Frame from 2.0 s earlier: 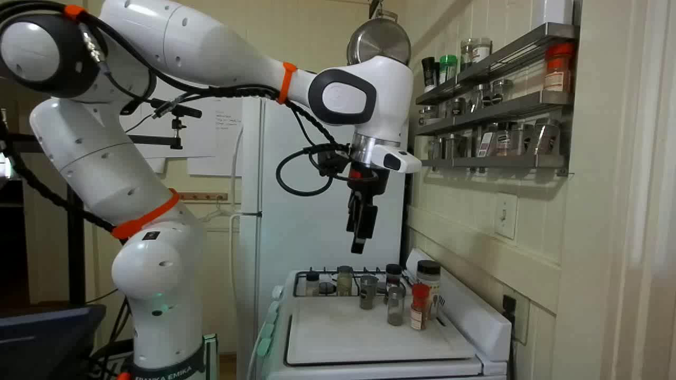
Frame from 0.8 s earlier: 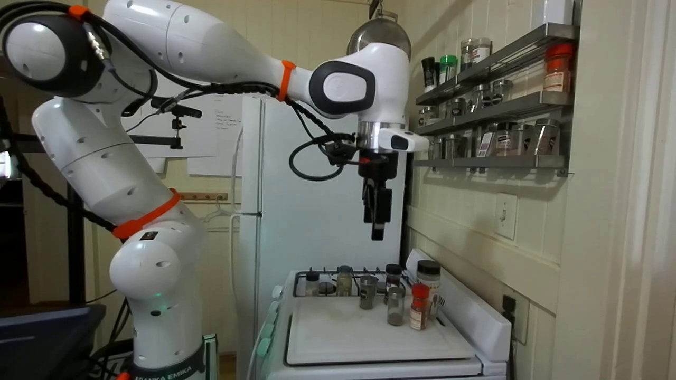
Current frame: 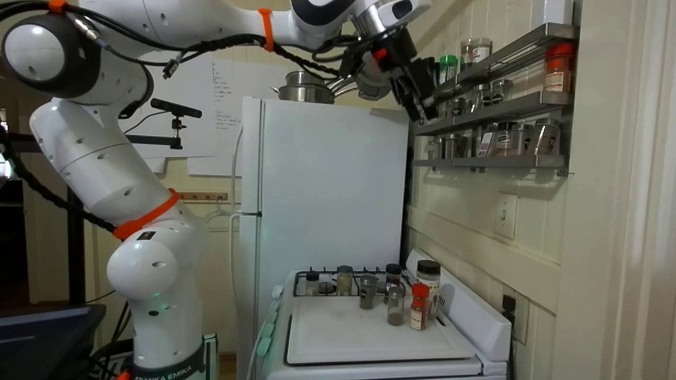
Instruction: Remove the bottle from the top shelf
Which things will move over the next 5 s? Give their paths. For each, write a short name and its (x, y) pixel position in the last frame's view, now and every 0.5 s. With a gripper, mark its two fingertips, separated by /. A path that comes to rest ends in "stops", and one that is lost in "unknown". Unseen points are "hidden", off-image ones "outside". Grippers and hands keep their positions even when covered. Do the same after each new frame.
clear spice bottle with white label: (481, 57) (481, 57) (481, 57) (481, 57) (481, 57) (481, 57) (481, 57) (481, 57) (482, 56) (475, 29) (462, 19)
gripper: (434, 118)/(418, 121) (439, 56)/(414, 72) (449, 24)/(424, 41) (452, 23)/(427, 39) (456, 23)/(431, 40) (475, 38)/(450, 50) (485, 44)/(461, 56) (491, 48)/(471, 56) (491, 50)/(479, 55) (484, 21)/(472, 28) (471, 4)/(462, 11)

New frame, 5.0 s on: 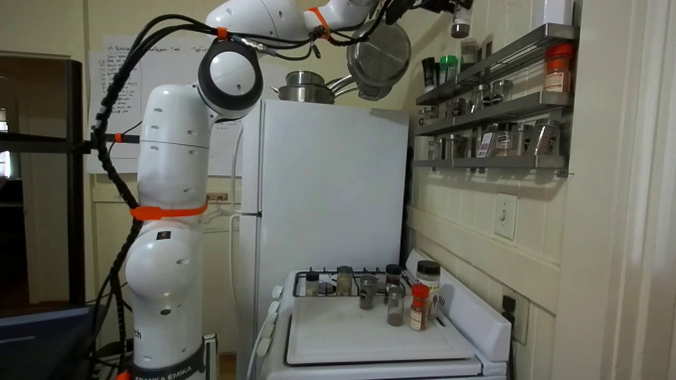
clear spice bottle with white label: (462, 19) (444, 38) (418, 82) (401, 128) (392, 152) (383, 189) (374, 230) (369, 249) (365, 261) (361, 272) (359, 281)
gripper: (471, 4)/(462, 11) (450, 25)/(443, 31) (425, 73)/(420, 76) (403, 137)/(400, 138) (396, 155)/(394, 156) (390, 171)/(388, 172) (380, 225)/(377, 226) (375, 252)/(374, 251) (375, 255)/(375, 256) (364, 268)/(366, 267) (364, 271)/(366, 269)

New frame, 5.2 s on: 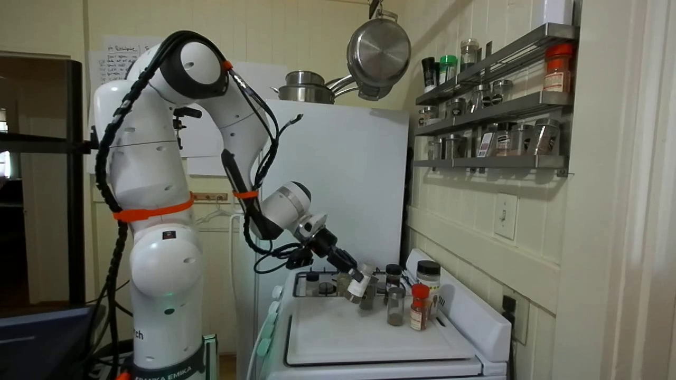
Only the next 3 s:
clear spice bottle with white label: (359, 284) (363, 292) (366, 299) (365, 303) stops
gripper: (362, 278)/(365, 276) (365, 290)/(368, 288) (368, 293)/(371, 290) (367, 293)/(372, 288) (363, 283)/(369, 277) (354, 280)/(362, 274) (344, 255)/(349, 252)

